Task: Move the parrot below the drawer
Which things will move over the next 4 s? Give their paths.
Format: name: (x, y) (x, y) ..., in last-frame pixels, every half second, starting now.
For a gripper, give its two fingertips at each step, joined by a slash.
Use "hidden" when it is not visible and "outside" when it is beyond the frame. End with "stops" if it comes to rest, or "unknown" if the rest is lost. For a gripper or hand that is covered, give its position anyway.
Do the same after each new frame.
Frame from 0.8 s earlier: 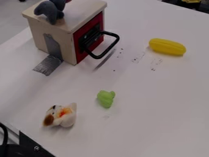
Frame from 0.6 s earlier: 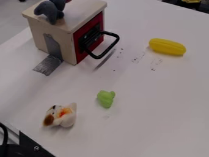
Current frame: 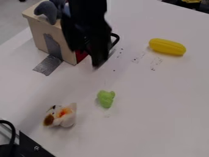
white and brown plush toy: (61, 116) (61, 116) (61, 116) (58, 113) (55, 110) (76, 85) (112, 63) (144, 71) (163, 76)
black robot gripper: (73, 50)/(96, 66) (53, 81)/(71, 101) (42, 96)/(59, 116) (44, 98)/(58, 115) (45, 100)/(57, 114) (68, 76)/(81, 88) (102, 55)/(118, 66) (135, 64)/(150, 74) (154, 69)/(170, 78)

